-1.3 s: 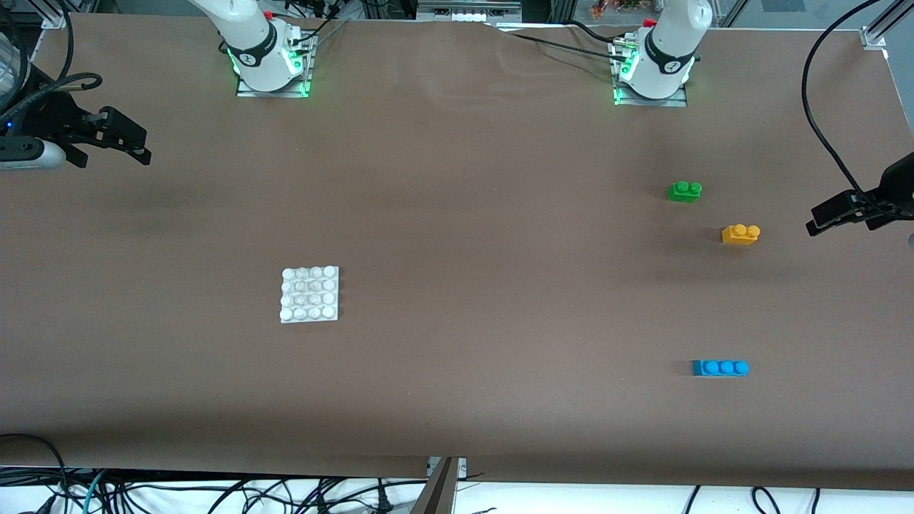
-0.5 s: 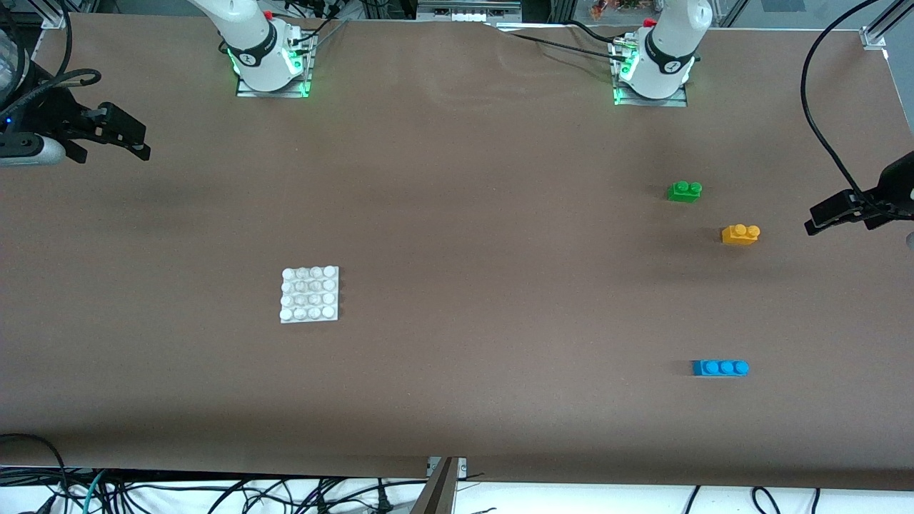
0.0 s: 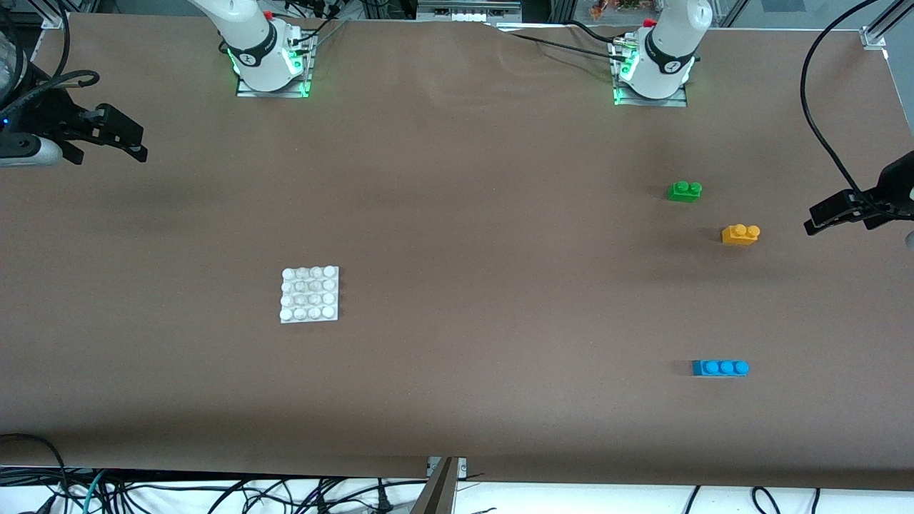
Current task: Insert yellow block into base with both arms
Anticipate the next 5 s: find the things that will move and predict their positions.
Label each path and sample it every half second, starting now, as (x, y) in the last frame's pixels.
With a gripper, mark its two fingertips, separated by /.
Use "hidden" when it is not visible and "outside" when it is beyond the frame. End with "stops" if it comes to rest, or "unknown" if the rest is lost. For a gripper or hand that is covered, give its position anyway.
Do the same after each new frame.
robot's right gripper: (84, 159)/(142, 157) (85, 159)/(143, 157) (83, 158)/(141, 156) (77, 158)/(136, 157) (85, 159)/(143, 157) (101, 164)/(159, 161) (104, 164)/(162, 161) (106, 159)/(163, 156) (110, 166)/(166, 164) (167, 208)/(216, 207) (226, 253)/(267, 255)

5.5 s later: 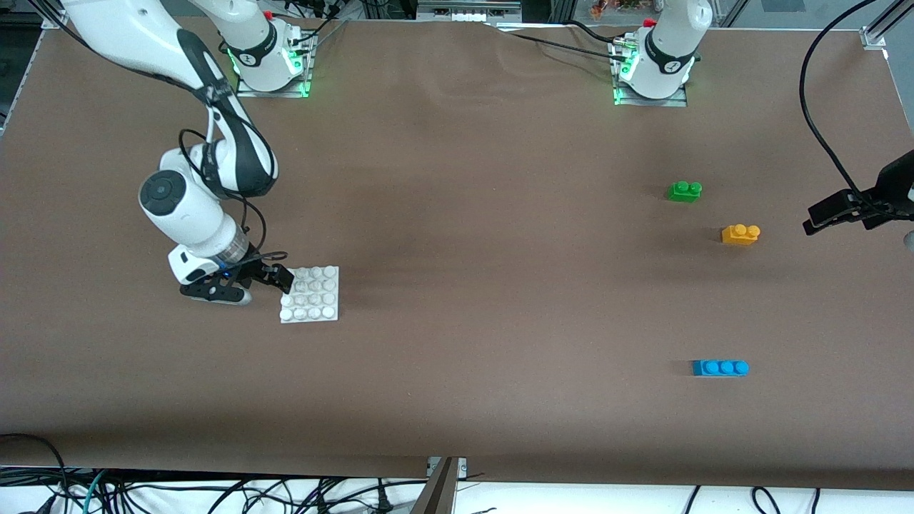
white studded base plate: (310, 294) (310, 294) (310, 294) (310, 294) (311, 298) (322, 300) (353, 296) (390, 293) (432, 289) (473, 282) (503, 273)
robot's right gripper: (249, 286)/(286, 290) (264, 290)/(299, 296) (273, 292)/(307, 298) (276, 293)/(306, 298) (281, 298)/(304, 301) (293, 302)/(316, 304) (327, 300)/(351, 299) (363, 299)/(386, 298) (404, 294)/(427, 293) (447, 287)/(470, 285) (479, 278)/(502, 276)

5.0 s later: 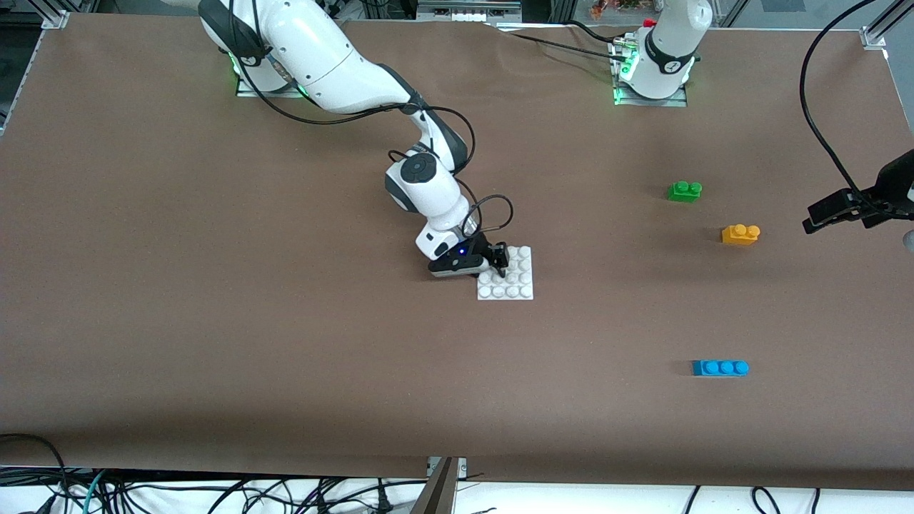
robot's left gripper: (807, 228)/(862, 222) (802, 228)/(856, 223) (783, 228)/(838, 225) (714, 228)/(767, 231) (697, 234)/(749, 238) (708, 233)/(759, 236) (734, 219)/(784, 219) (746, 217)/(795, 215) (755, 216)/(800, 215) (741, 223)/(780, 223) (742, 231)/(781, 230)
robot's right gripper: (480, 278)/(503, 275) (483, 277)/(509, 276) (442, 302)/(478, 307) (270, 268)/(318, 273) (96, 160)/(157, 159) (78, 147)/(139, 144) (80, 148)/(141, 145) (73, 149)/(135, 147) (54, 147)/(119, 146) (62, 151)/(128, 150) (65, 157)/(130, 156)

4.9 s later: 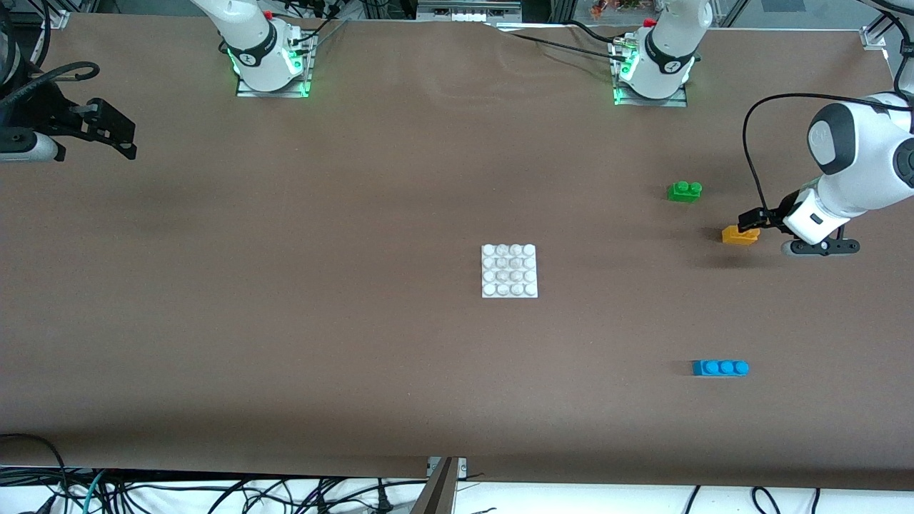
robot's left gripper: (742, 229)/(781, 228) (743, 232)/(780, 231) (730, 236)/(766, 235) (728, 232)/(764, 234) (730, 232)/(760, 233) (742, 232)/(768, 233) (747, 246)/(776, 245) (647, 265)/(677, 262) (538, 254)/(566, 250) (503, 249)/(530, 246) (499, 255)/(525, 253)

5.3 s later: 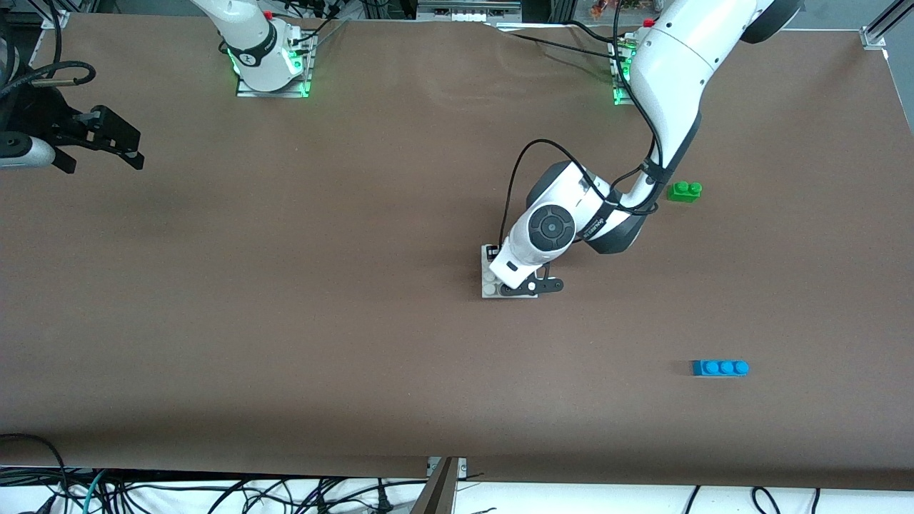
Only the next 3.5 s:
robot's left gripper: (498, 256)/(525, 254) (496, 258)/(522, 256) (492, 264)/(529, 261) (551, 274)/(593, 264) (685, 262)/(732, 247) (760, 239)/(808, 226) (749, 218)/(800, 214) (750, 213)/(803, 210)

